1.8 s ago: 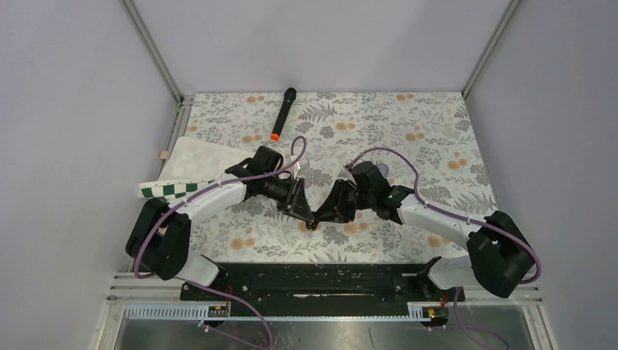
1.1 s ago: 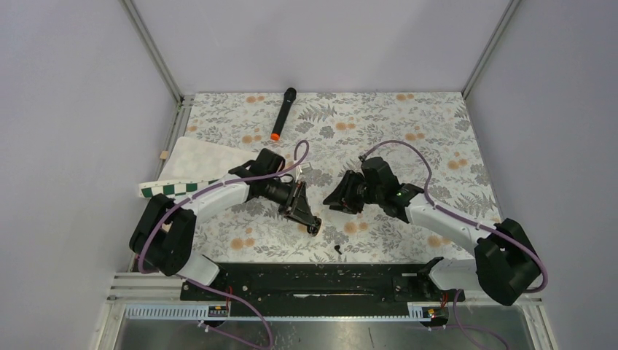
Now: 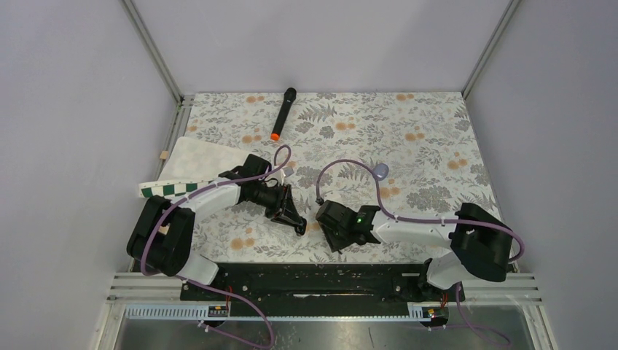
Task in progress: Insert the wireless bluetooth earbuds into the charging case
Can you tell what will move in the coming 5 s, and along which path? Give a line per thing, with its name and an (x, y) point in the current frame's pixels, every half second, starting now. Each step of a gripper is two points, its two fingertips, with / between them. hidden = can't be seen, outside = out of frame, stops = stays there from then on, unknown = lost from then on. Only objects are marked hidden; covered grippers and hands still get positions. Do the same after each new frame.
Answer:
black charging case: (300, 226) (301, 228) (306, 227) (313, 224) (316, 221) (318, 219) stops
robot's left gripper: (299, 225)/(302, 223) (299, 227)/(302, 226) (300, 228)/(303, 227) (312, 226)/(314, 225) (315, 220)/(317, 218) (317, 216)/(319, 214) stops
robot's right gripper: (331, 245)/(340, 240) (334, 248)/(342, 244) (336, 244)/(341, 241) (333, 212)/(337, 210) (322, 203)/(326, 201) (320, 202)/(324, 201) (322, 201)/(326, 199) (321, 201)/(325, 199) (322, 201)/(326, 198) (320, 200)/(324, 197) (316, 203)/(320, 200)

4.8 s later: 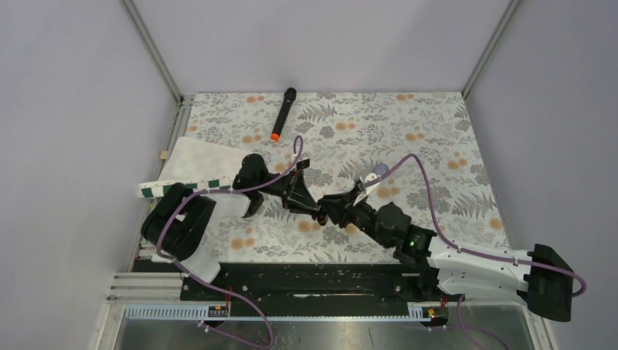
black charging case: (321, 217) (320, 218) (322, 217) (324, 212) (324, 210) (319, 208) (311, 205) (304, 203) stops
robot's left gripper: (319, 211)/(319, 208) (318, 214)/(319, 211) (320, 212)/(321, 209) (321, 209)/(323, 206) (321, 207)/(323, 204) (322, 208)/(323, 205) (309, 201)/(311, 198) (300, 203)/(302, 201) stops
robot's right gripper: (318, 201)/(322, 198) (316, 204)/(320, 201) (320, 202)/(325, 201) (323, 201)/(328, 201) (321, 200)/(328, 200) (322, 204)/(337, 202) (342, 200)/(359, 200) (324, 168)/(337, 169) (324, 154)/(336, 155) (323, 151)/(334, 152) (327, 158)/(339, 158)

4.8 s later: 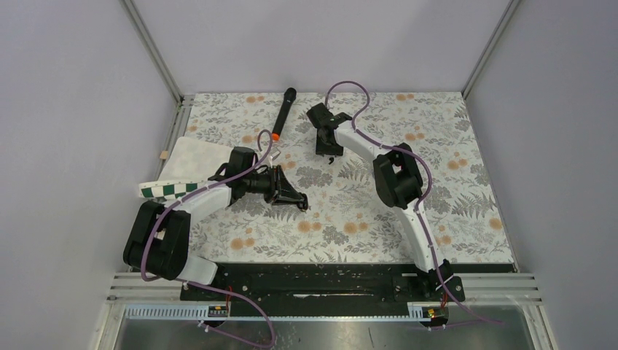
black charging case: (302, 202) (303, 201) (304, 202) (307, 198) (311, 201) (314, 200) (316, 197) stops
robot's left gripper: (300, 201)/(302, 199) (301, 200)/(303, 198) (301, 200)/(303, 198) (304, 196)/(306, 194) (309, 200)/(311, 197) (313, 197)/(314, 194) (314, 196)/(316, 193) (315, 194)/(316, 191) (317, 192)/(318, 189) (318, 190)/(317, 186) (317, 196)/(317, 193)
robot's right gripper: (325, 155)/(336, 155) (331, 158)/(337, 159) (334, 162)/(338, 162) (326, 173)/(330, 172) (320, 177)/(324, 176) (321, 180)/(325, 179) (319, 184)/(323, 183) (317, 181)/(321, 180) (316, 177)/(320, 176) (317, 177)/(321, 175) (318, 190)/(322, 186)

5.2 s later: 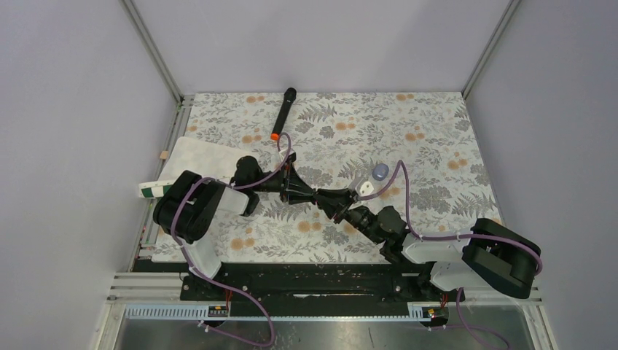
black charging case: (320, 198) (319, 211) (313, 223) (315, 221) (318, 217) (321, 211) stops
black earbud: hidden (327, 189) (324, 207) (321, 210) (321, 207) (325, 202) stops
robot's left gripper: (316, 197)/(316, 193) (316, 209)/(317, 206) (312, 223)/(313, 221) (313, 219)/(315, 217) (316, 216)/(318, 213) (318, 211)/(318, 208) stops
robot's right gripper: (314, 193)/(317, 189) (325, 189)/(328, 185) (322, 208)/(324, 203) (318, 211)/(320, 207) (316, 208)/(318, 203) (323, 202)/(325, 197) (324, 199)/(326, 194) (322, 201)/(324, 196) (322, 201)/(323, 196) (323, 206)/(324, 200) (323, 208)/(324, 202)

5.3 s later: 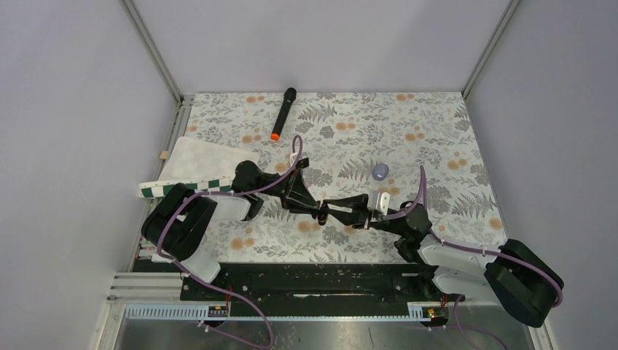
black charging case: (322, 213) (321, 212) (321, 212) (323, 211) (325, 207) (326, 207) (326, 203) (326, 199) stops
robot's left gripper: (319, 210)/(319, 206) (319, 209)/(319, 206) (319, 209)/(319, 205) (319, 209)/(319, 205) (322, 204)/(321, 200) (323, 204)/(322, 200) (320, 204)/(320, 200) (321, 195)/(321, 192) stops
robot's right gripper: (322, 207)/(323, 202) (322, 207)/(323, 201) (321, 208)/(323, 199) (321, 207)/(328, 188) (321, 212)/(329, 189) (330, 198)/(343, 176) (351, 188)/(362, 188) (326, 199)/(330, 204) (322, 191)/(322, 193) (325, 194)/(325, 196) (339, 194)/(338, 197)

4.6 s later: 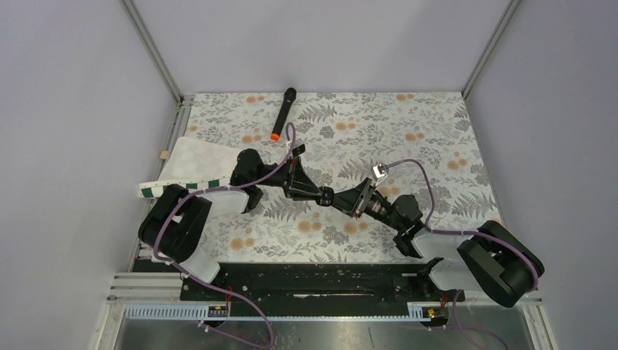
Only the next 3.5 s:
black charging case: (326, 196) (325, 194) (322, 193) (321, 192) (319, 194) (330, 194) (339, 182) (337, 192)
robot's left gripper: (322, 196)/(322, 193) (321, 194)/(321, 191) (319, 192)/(319, 189) (319, 193)/(319, 190) (320, 198)/(318, 189) (299, 188)/(310, 182) (281, 188)/(295, 181) (274, 187)/(289, 181)
robot's right gripper: (326, 196)/(327, 199) (339, 194)/(339, 196) (328, 188)/(327, 193) (324, 187)/(324, 189) (319, 189)/(318, 190) (325, 192)/(326, 193) (342, 175)/(345, 177) (335, 175)/(352, 183)

